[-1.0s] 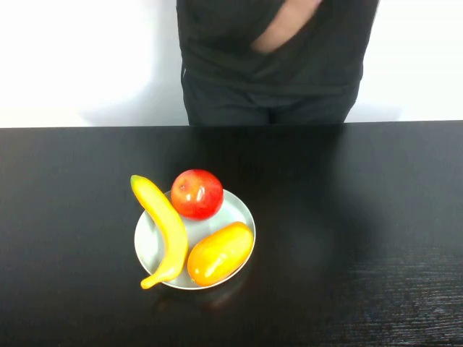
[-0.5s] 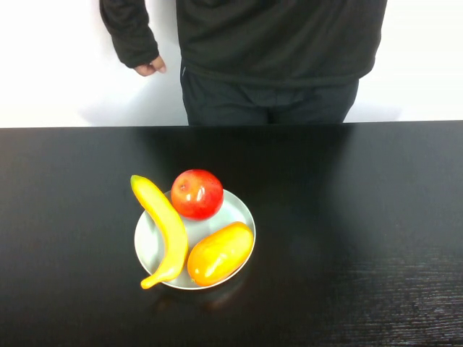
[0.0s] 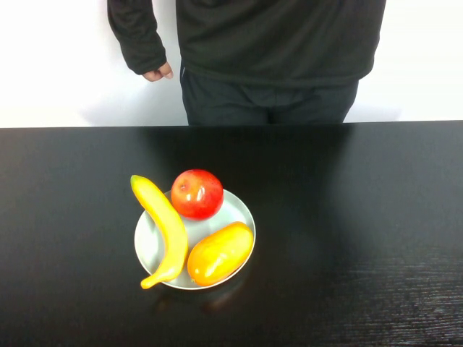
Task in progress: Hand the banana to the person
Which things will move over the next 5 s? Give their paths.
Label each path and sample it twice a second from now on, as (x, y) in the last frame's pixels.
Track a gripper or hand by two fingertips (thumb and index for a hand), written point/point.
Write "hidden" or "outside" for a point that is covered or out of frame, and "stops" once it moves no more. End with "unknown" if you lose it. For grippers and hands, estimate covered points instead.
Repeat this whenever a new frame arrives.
yellow banana: (168, 230) (168, 230) (168, 230) (168, 230) (168, 230) (168, 230) (168, 230) (168, 230) (166, 229) (163, 227) (149, 210)
red apple: (197, 194) (197, 194) (197, 194) (197, 194) (197, 194) (197, 194) (197, 194) (197, 194) (203, 196) (214, 200) (212, 198)
human hand on the left: (170, 77)/(157, 78) (174, 79)/(161, 80) (174, 78)/(162, 80) (174, 80)/(162, 82) (176, 87)/(164, 88) (179, 97)/(168, 98) (178, 96)/(168, 101) (178, 88)/(171, 102) (177, 82)/(171, 100) (175, 75)/(170, 95) (171, 72)/(166, 90)
human hand on the right: outside outside outside outside outside (375, 53)/(370, 61) (409, 80)/(406, 89) (379, 77)/(379, 86) (367, 77)/(369, 86) stops
robot's left gripper: outside outside outside outside (22, 283)/(22, 283) (111, 252)/(111, 252) (142, 236)/(181, 240) (151, 238)/(187, 240) (153, 239)/(188, 243) (162, 240)/(183, 243) (150, 221)/(171, 223)

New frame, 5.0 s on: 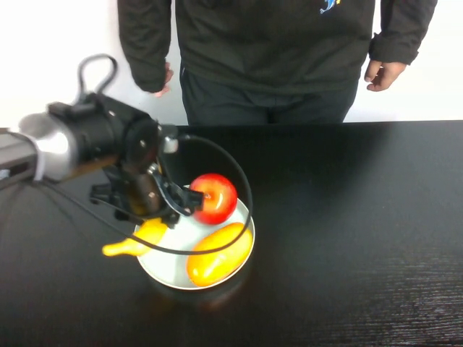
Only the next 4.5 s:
yellow banana: (149, 210) (82, 191) (161, 93) (251, 85) (249, 96) (246, 101) (244, 104) (239, 115) stops
human hand on the left: (171, 72)/(166, 90) (190, 126)/(246, 167) (184, 135)/(245, 181) (174, 107)/(241, 177) (195, 101)/(233, 155) (199, 107)/(220, 152) (202, 118)/(213, 161) (216, 122)/(218, 165) (219, 125)/(219, 165) (223, 128)/(220, 165)
human hand on the right: (367, 80)/(368, 88) (374, 74)/(373, 83) (374, 71)/(365, 76) (377, 71)/(366, 77) (378, 71)/(367, 77) (378, 72)/(367, 77) (378, 72)/(366, 77) (378, 72)/(366, 77) (375, 72)/(366, 77) (373, 72)/(367, 77)
robot's left gripper: (150, 221)/(171, 223) (81, 201)/(109, 207) (156, 108)/(173, 130) (239, 98)/(247, 119) (242, 109)/(252, 131) (234, 92)/(248, 120) (183, 101)/(199, 127) (128, 177)/(129, 178) (74, 250)/(74, 250) (76, 224)/(76, 224)

